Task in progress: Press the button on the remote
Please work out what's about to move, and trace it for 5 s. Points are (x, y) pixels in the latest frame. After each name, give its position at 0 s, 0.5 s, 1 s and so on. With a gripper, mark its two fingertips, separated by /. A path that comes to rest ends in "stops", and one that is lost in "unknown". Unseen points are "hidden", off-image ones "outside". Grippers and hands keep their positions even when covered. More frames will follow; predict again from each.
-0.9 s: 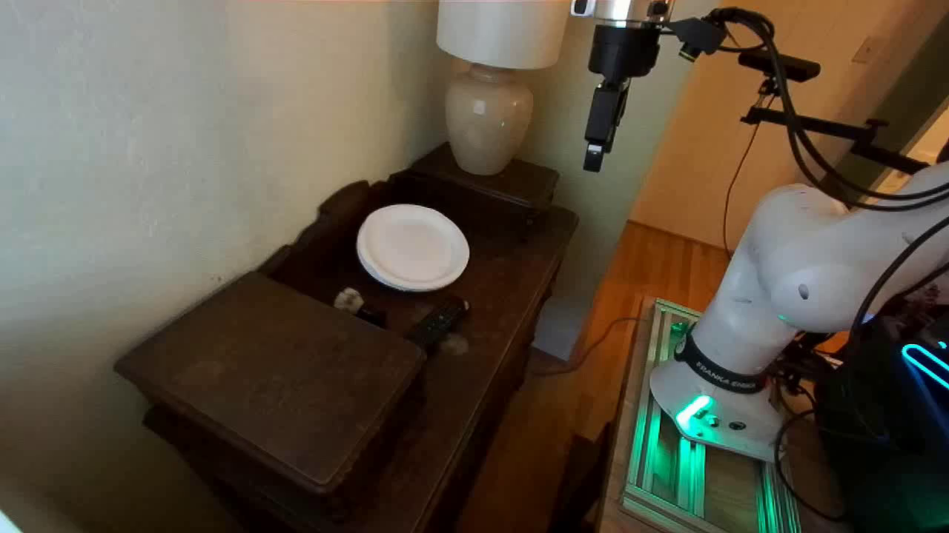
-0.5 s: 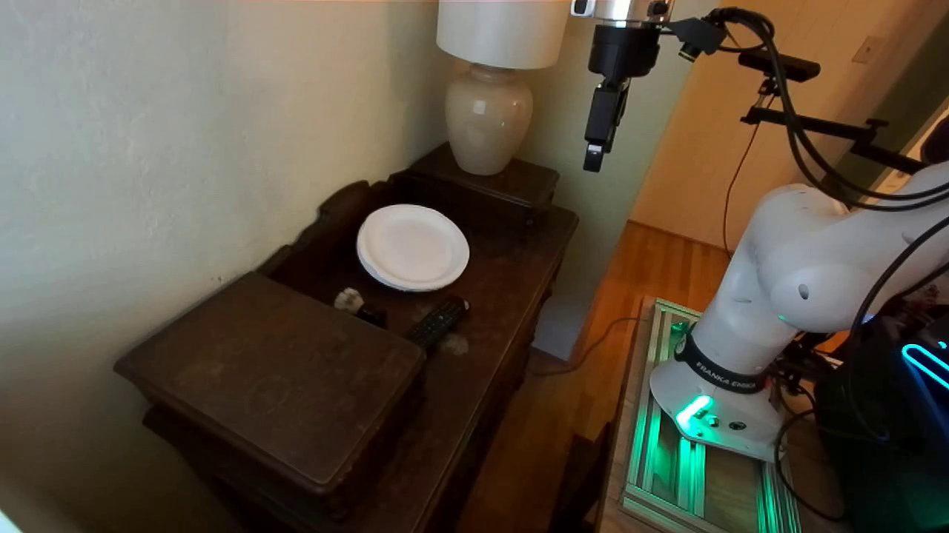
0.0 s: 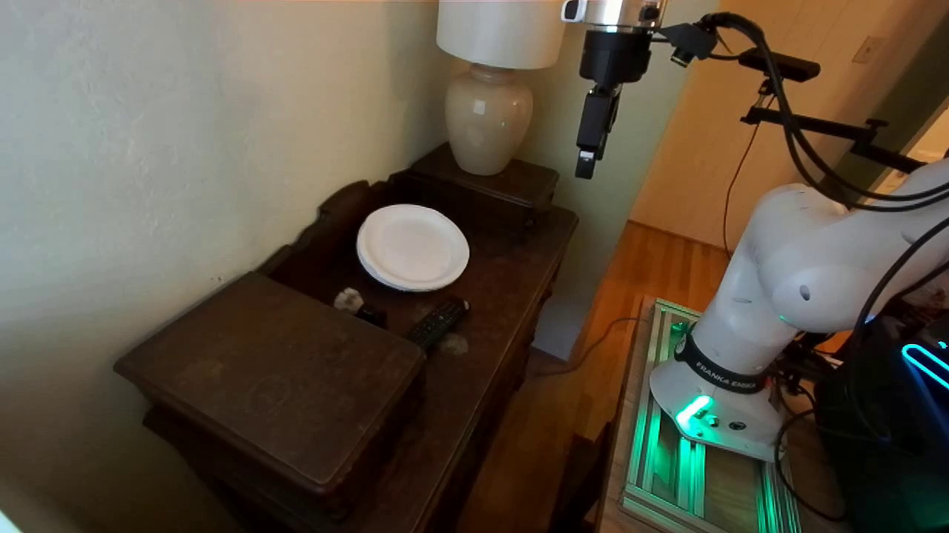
gripper: (594, 157)/(583, 175) (541, 188)/(524, 210) (499, 222)/(481, 247) (470, 253)/(452, 281) (463, 278)/(450, 307) (461, 281)/(448, 310) (437, 303)/(429, 317) (415, 320)/(415, 321) (412, 323)/(410, 325) stops

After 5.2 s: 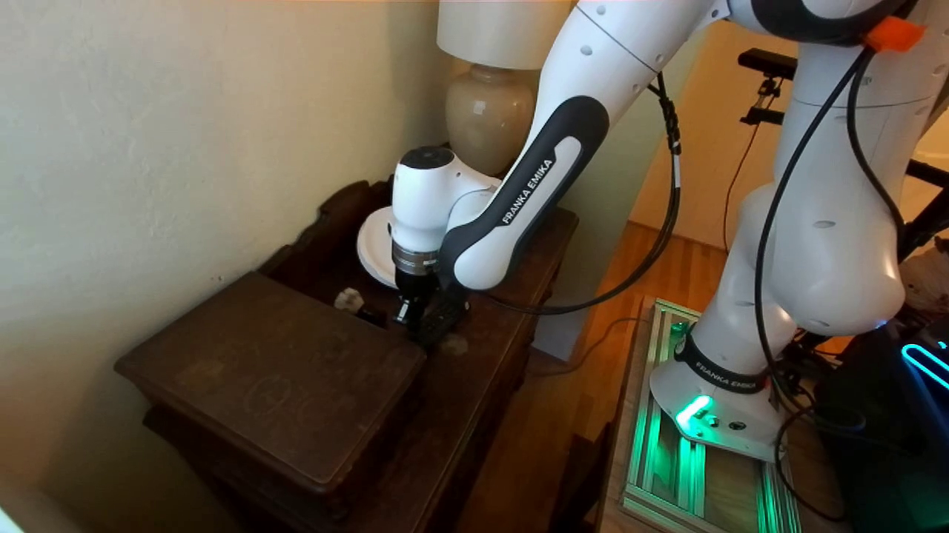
gripper: (413, 327)/(412, 329) (410, 330)/(409, 332) (409, 333)/(408, 335) (409, 335)/(408, 336) (407, 340)/(407, 342) (406, 343)/(405, 344) (410, 334)/(409, 336) (414, 317)/(410, 323) (436, 282)/(422, 304) (464, 260)/(452, 292) (476, 253)/(467, 282)

